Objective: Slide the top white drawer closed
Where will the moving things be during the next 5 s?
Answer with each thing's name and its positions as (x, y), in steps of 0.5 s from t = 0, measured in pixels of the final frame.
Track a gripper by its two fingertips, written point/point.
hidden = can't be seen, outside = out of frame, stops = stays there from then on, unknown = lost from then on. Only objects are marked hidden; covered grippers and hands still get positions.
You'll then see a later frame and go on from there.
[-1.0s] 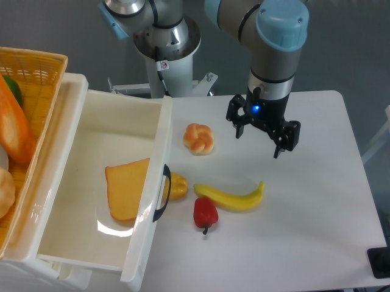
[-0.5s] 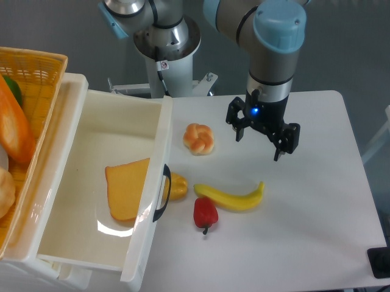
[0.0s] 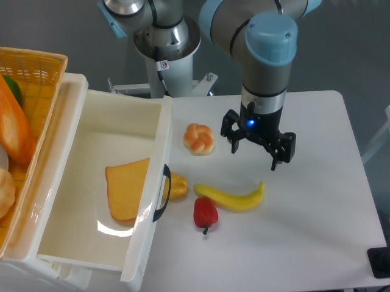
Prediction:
white drawer with black handle: (105, 186) (105, 186) (105, 186) (105, 186) (105, 186) (105, 186) (105, 186) (105, 186) (104, 186) (100, 185) (93, 184)
slice of toast: (128, 189) (128, 189) (128, 189) (128, 189) (128, 189) (128, 189) (128, 189) (128, 189) (127, 189) (123, 189) (118, 187)
gripper: (272, 167)/(236, 151) (273, 172)/(236, 159) (268, 179)/(230, 171) (262, 192)/(224, 188) (249, 203)/(213, 199) (234, 214)/(199, 208) (222, 217)/(187, 212) (216, 218)/(181, 212) (212, 218)/(177, 212) (209, 218)/(173, 210) (203, 216)/(167, 208)

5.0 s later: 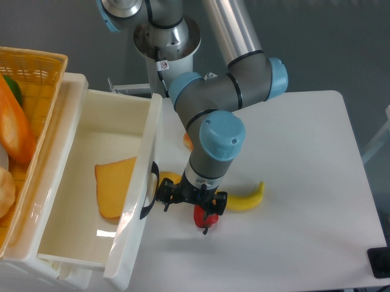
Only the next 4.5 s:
white drawer with black handle: (93, 184) (82, 182) (68, 180) (53, 178) (44, 177) (39, 177) stops
slice of toast: (118, 187) (107, 186) (93, 184) (79, 182) (72, 181) hidden hidden hidden hidden hidden
gripper: (203, 216)/(167, 208) (193, 215)/(157, 206) (179, 215)/(143, 204) (162, 216)/(126, 203) (150, 215)/(115, 201) (147, 215)/(112, 201) (145, 215)/(110, 200) (158, 217)/(122, 204) (231, 198)/(195, 184) (300, 165)/(264, 149)

